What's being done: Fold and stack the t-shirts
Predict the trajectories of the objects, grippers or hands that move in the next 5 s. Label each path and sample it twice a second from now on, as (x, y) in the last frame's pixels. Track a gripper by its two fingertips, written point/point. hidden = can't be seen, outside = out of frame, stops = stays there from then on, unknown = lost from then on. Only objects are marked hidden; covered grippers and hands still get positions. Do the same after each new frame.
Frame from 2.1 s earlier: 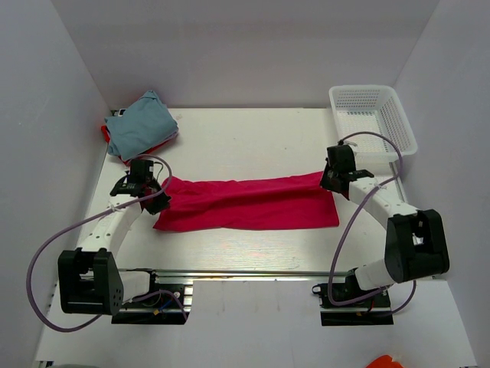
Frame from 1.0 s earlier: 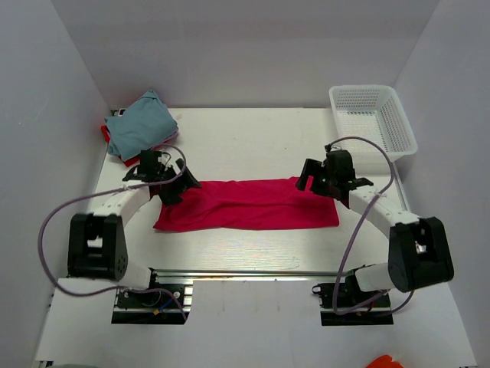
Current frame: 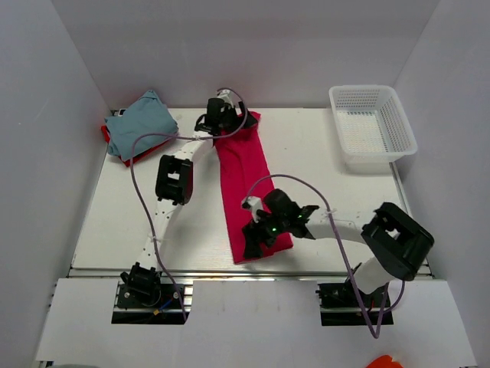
crimson t-shirt: (248, 189) (243, 191) (243, 190) (243, 190) (243, 190) (243, 190) (243, 187) (243, 175) (242, 163) (242, 160) (241, 159)
robot's left gripper: (240, 124)/(255, 121) (244, 123)/(260, 119) (237, 87)/(255, 83) (203, 168)/(225, 164) (202, 248)/(225, 246) (214, 262)/(228, 262) (221, 260)/(221, 260) (234, 214)/(234, 214) (228, 172)/(228, 172) (226, 163)/(226, 163) (215, 156)/(232, 150)
robot's right gripper: (243, 257)/(254, 243) (233, 265)/(238, 246) (232, 249)/(242, 230) (261, 240)/(280, 231) (265, 252)/(280, 246) (264, 252)/(271, 249) (269, 253)/(269, 253) (263, 218)/(263, 218) (264, 178)/(264, 178) (262, 164)/(262, 164) (254, 156)/(265, 157)

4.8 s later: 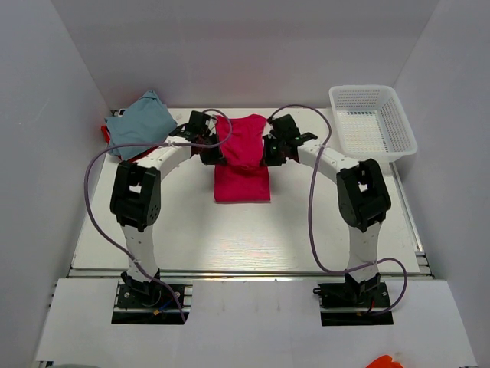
crimson t-shirt: (241, 159) (241, 159) (241, 159) (241, 157) (241, 157) (241, 157) (241, 157) (241, 157) (241, 157) (242, 167) (243, 189)
robot's left gripper: (225, 162)/(225, 162) (205, 135)/(224, 129) (199, 192)/(219, 187) (193, 203)/(213, 198) (192, 204)/(212, 199) (196, 198)/(216, 193) (209, 191)/(221, 189) (220, 194)/(220, 194) (220, 195)/(220, 195) (221, 199)/(221, 199) (224, 217)/(224, 217)
robot's right gripper: (262, 165)/(262, 165) (250, 138)/(268, 139) (236, 171)/(250, 167) (220, 168)/(231, 164) (217, 144)/(229, 141) (249, 168)/(265, 164) (258, 195)/(273, 195) (263, 202)/(265, 202) (260, 195)/(268, 196) (268, 203)/(268, 203) (276, 218)/(276, 218)

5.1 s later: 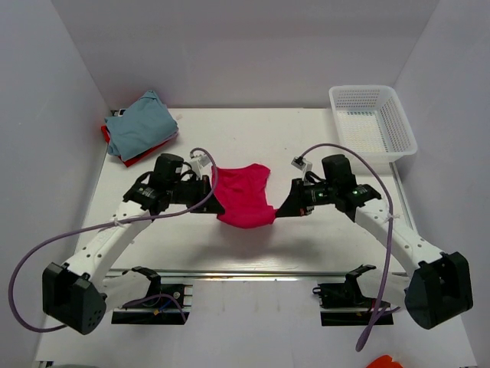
crimson t-shirt: (243, 195) (241, 199) (237, 196) (237, 191) (238, 187) (237, 187) (235, 188) (232, 185) (230, 182) stops
robot's left gripper: (224, 210)/(224, 210) (215, 195)/(215, 195) (209, 181)/(209, 181) (212, 165)/(212, 165) (210, 161)/(228, 153) (218, 158)/(238, 155) (234, 161)/(252, 160) (223, 163)/(241, 160) (218, 155)/(236, 153) (200, 166)/(221, 164) (207, 180)/(219, 179)
robot's right gripper: (275, 214)/(275, 214) (269, 197)/(269, 197) (264, 185)/(264, 185) (266, 172)/(266, 172) (268, 166)/(270, 167) (266, 161)/(280, 164) (248, 178)/(257, 177) (244, 190)/(253, 192) (245, 176)/(254, 176) (258, 194)/(270, 192) (265, 196)/(279, 192)

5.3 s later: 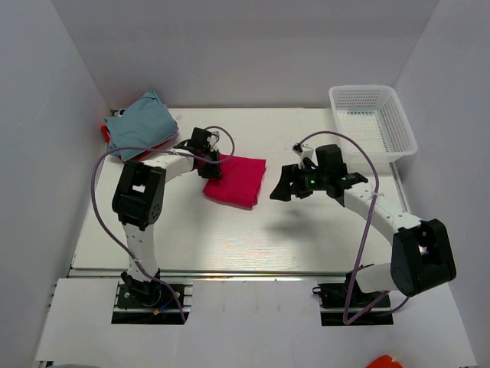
crimson t-shirt: (235, 181) (227, 172) (201, 141) (176, 109) (158, 107) (148, 116) (145, 120) stops
robot's left gripper: (218, 178)/(221, 178) (212, 169)/(212, 169) (194, 120)/(195, 120) (169, 94)/(169, 94) (138, 93)/(138, 93) (126, 119)/(126, 119) (103, 121)/(125, 111) (123, 116)/(145, 110) (182, 139)/(206, 137) (198, 195)/(223, 197) (194, 194)/(220, 195)
robot's right gripper: (270, 196)/(285, 192) (276, 193)/(292, 189) (278, 191)/(295, 188) (277, 189)/(293, 186) (275, 186)/(291, 184) (272, 185)/(287, 183) (271, 185)/(286, 184) (270, 185)/(285, 183) (280, 189)/(297, 187) (294, 196)/(314, 195) (292, 196)/(311, 195)

